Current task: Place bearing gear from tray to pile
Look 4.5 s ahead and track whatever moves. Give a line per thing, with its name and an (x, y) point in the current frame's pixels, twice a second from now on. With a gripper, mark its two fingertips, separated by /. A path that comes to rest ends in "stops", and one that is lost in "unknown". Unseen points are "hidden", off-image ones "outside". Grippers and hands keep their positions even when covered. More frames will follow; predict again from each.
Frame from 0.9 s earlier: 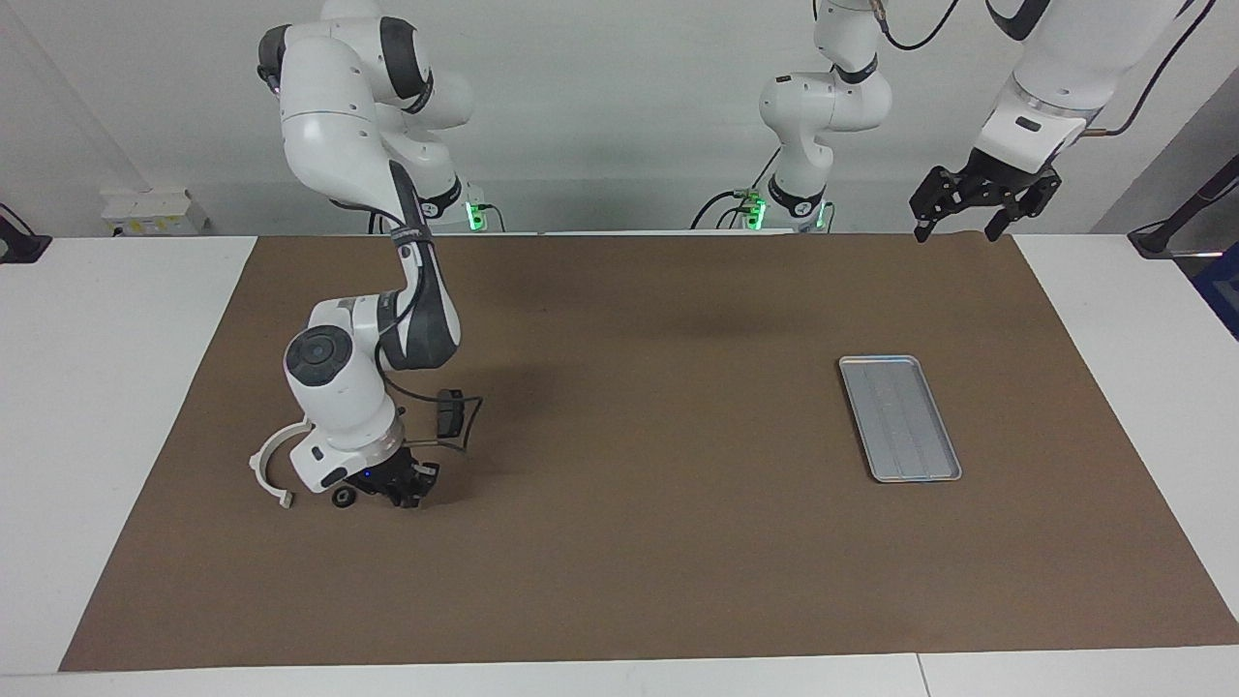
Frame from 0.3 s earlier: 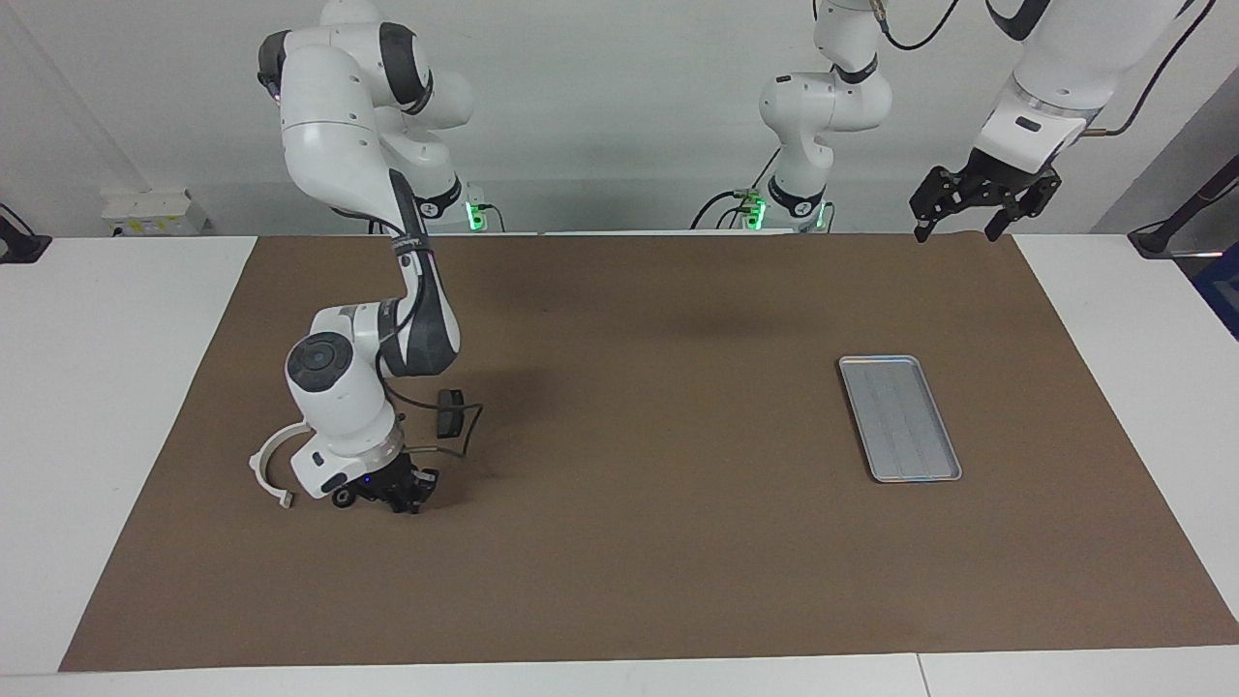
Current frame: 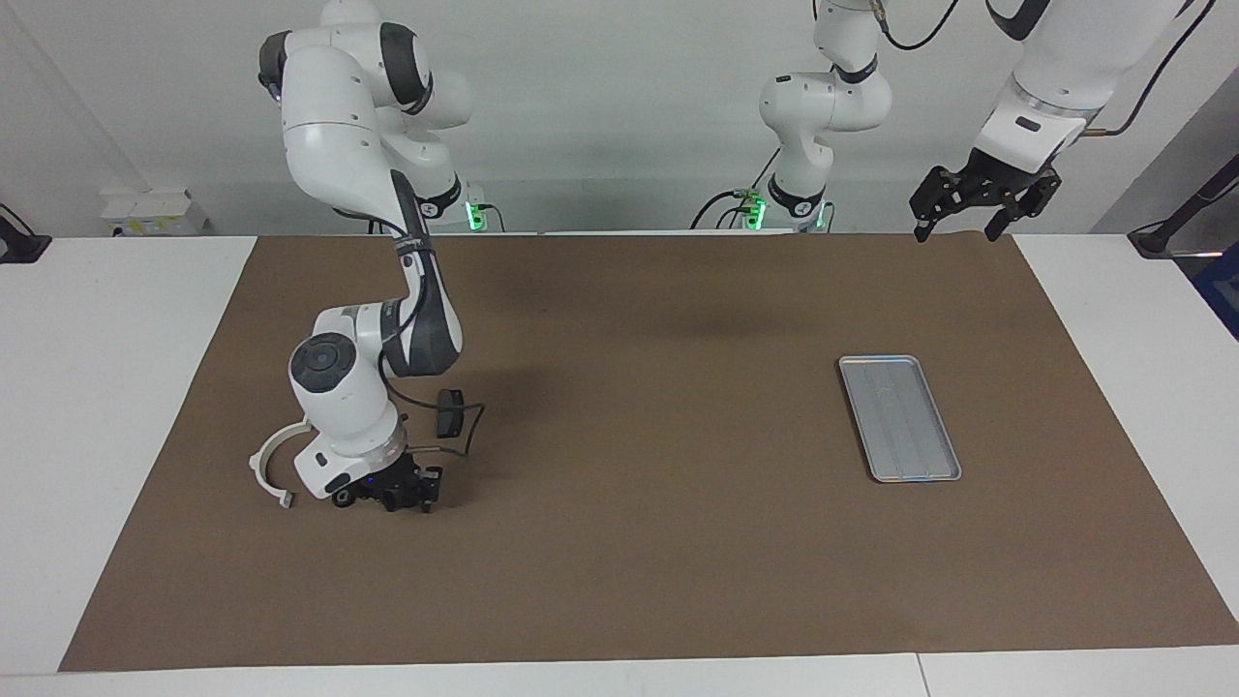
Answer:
robot's right gripper: (394, 508)/(423, 509) (374, 490)/(433, 491) (354, 457)/(417, 459) (341, 458)/(404, 461) (327, 399)/(391, 403) (320, 287)/(387, 290) (318, 231)/(385, 234) (308, 233)/(374, 237) (308, 262)/(373, 267) (297, 259)/(364, 265)

